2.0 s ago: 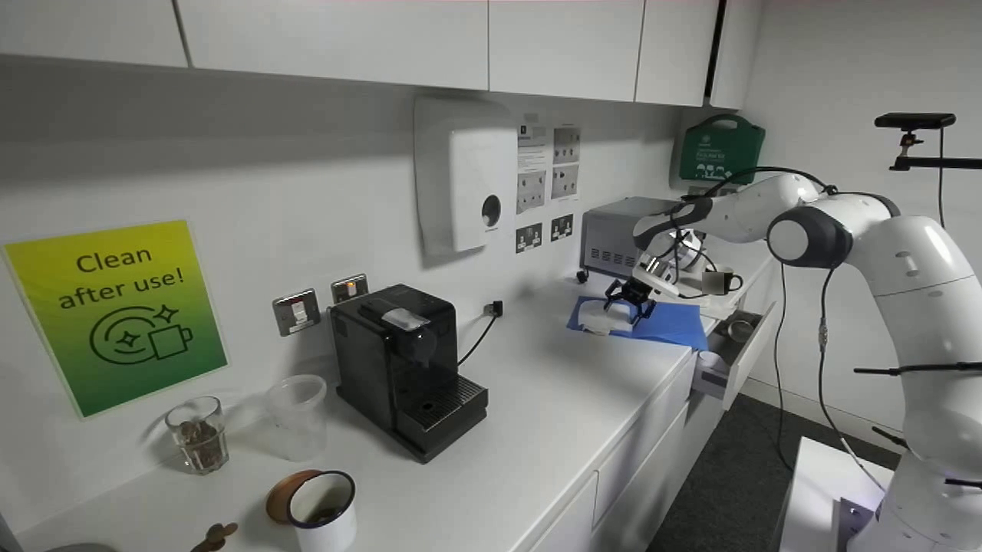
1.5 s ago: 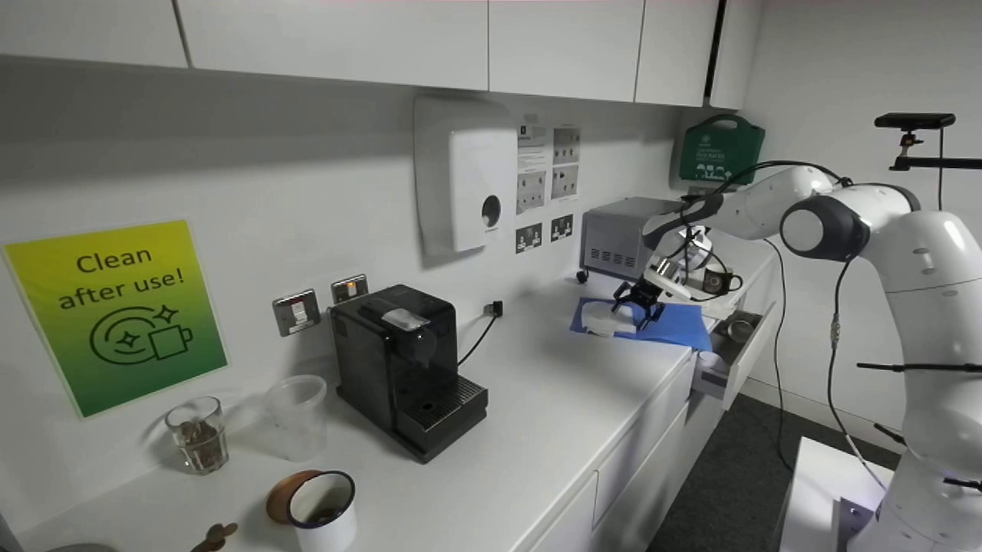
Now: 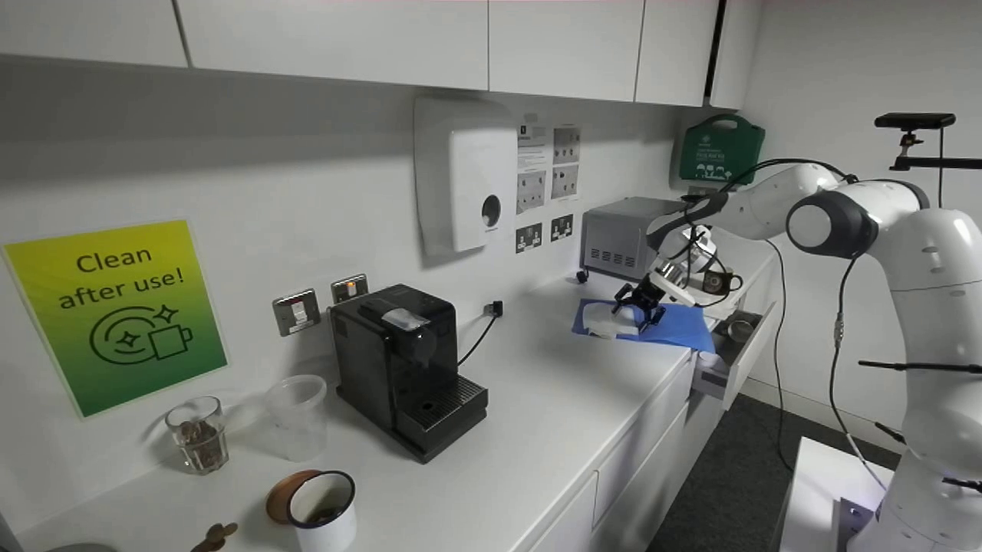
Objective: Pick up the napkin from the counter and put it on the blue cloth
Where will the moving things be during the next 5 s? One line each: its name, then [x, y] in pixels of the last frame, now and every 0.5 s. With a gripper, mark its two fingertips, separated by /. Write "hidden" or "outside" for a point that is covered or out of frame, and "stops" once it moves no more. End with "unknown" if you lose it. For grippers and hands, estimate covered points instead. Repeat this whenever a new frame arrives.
gripper: [638, 332]/[614, 318] [642, 333]/[618, 318] [641, 331]/[618, 315] [640, 332]/[617, 315] [639, 331]/[617, 314] [637, 331]/[616, 313] [631, 330]/[617, 318] [623, 325]/[622, 325] [625, 324]/[625, 324] [633, 321]/[633, 321] [640, 317]/[640, 317]

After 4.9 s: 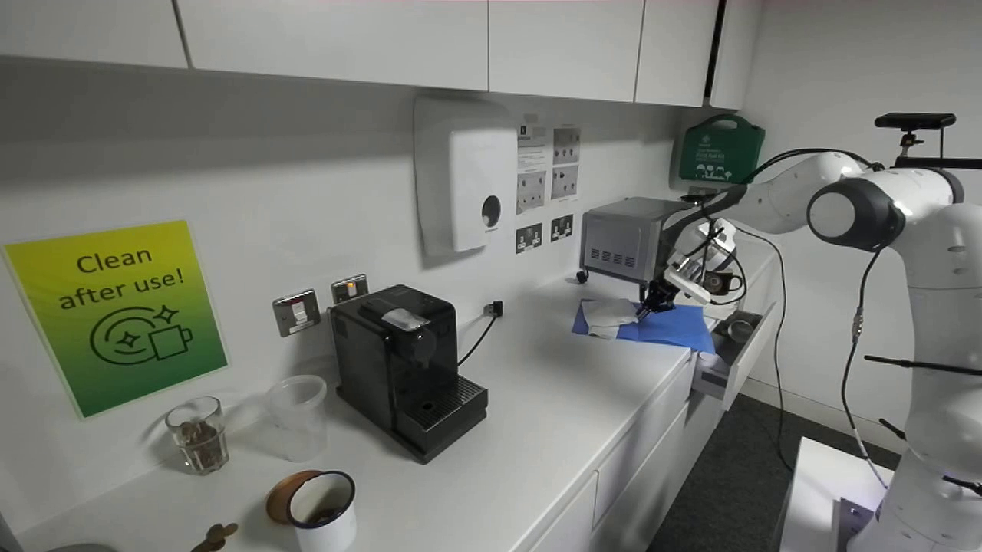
white napkin: [609, 316] [615, 316] [622, 316] stops
gripper: [639, 318]/[638, 318] [646, 315]/[645, 315] [658, 313]/[658, 313] [664, 310]/[663, 310] [667, 312]/[666, 312] [669, 315]/[668, 315] [672, 307]/[671, 307] [666, 300]/[666, 300] [663, 300]/[662, 300] stops

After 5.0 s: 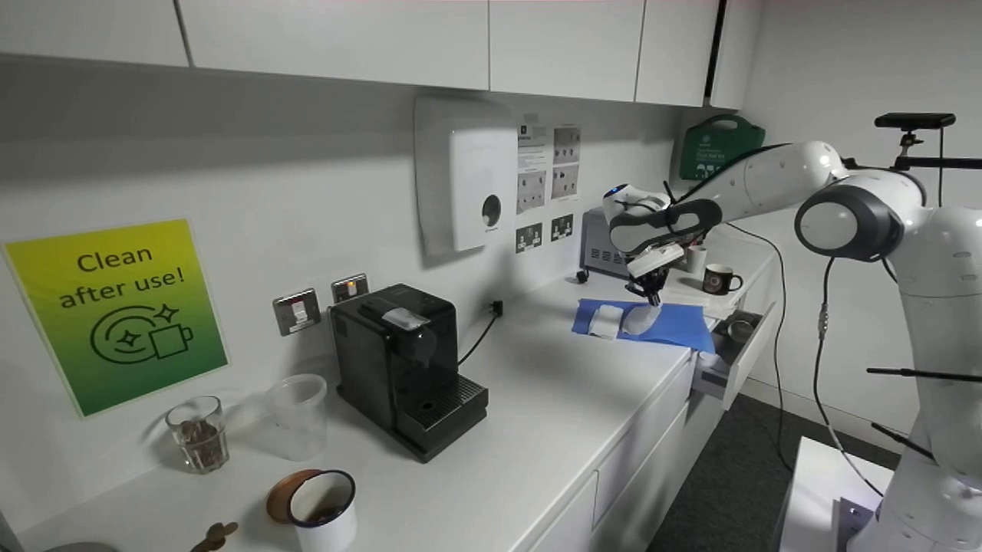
gripper: [656, 304]/[656, 304] [651, 302]/[651, 302] [649, 302]/[649, 302] [645, 304]/[645, 305] [640, 303]/[640, 303] [638, 302]/[638, 302] [645, 305]/[645, 305] [652, 311]/[652, 311] [650, 317]/[650, 317] [644, 313]/[644, 313] [627, 309]/[627, 309]

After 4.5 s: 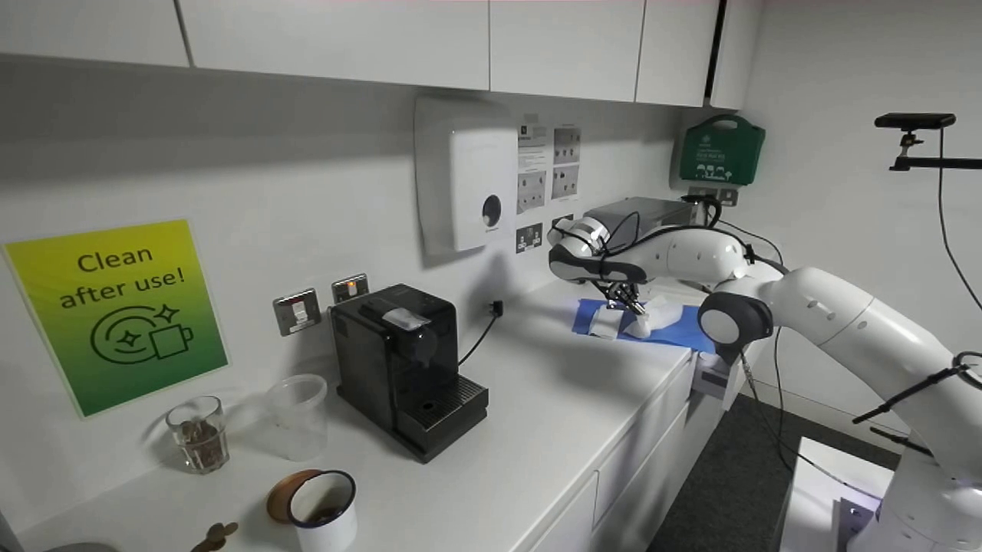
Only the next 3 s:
white napkin: [635, 317] [631, 315] [626, 313] [622, 312] [615, 314] [608, 317] [603, 319]
gripper: [643, 313]/[643, 313] [626, 309]/[626, 309] [623, 310]/[623, 310] [626, 297]/[618, 307] [627, 288]/[611, 304] [627, 289]/[611, 305] [618, 283]/[602, 298]

